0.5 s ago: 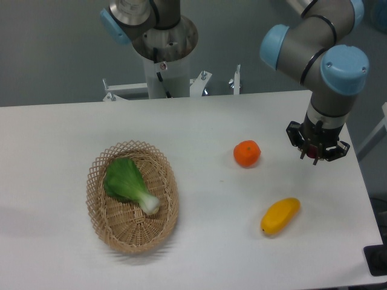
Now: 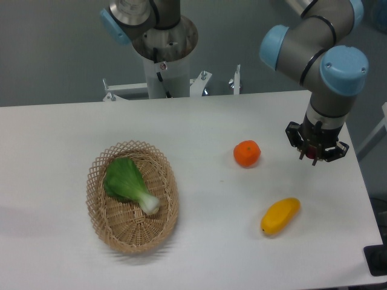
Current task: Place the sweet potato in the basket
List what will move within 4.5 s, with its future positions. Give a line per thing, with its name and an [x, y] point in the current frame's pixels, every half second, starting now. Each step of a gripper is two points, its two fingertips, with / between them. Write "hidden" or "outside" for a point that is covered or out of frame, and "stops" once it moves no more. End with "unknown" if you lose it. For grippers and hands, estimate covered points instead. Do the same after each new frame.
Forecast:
purple sweet potato: [312, 149] [286, 160] [259, 171] [214, 177] [177, 184] [150, 192] [134, 205] [125, 213] stops
gripper: [310, 160]/[307, 159] [301, 164]/[298, 163] [258, 183]/[255, 182] [205, 199]/[202, 197] [164, 207]/[162, 205] [139, 211]/[137, 209] [125, 224]/[120, 219] [125, 233]/[102, 210] [166, 225]/[138, 205] [250, 209]/[216, 192]

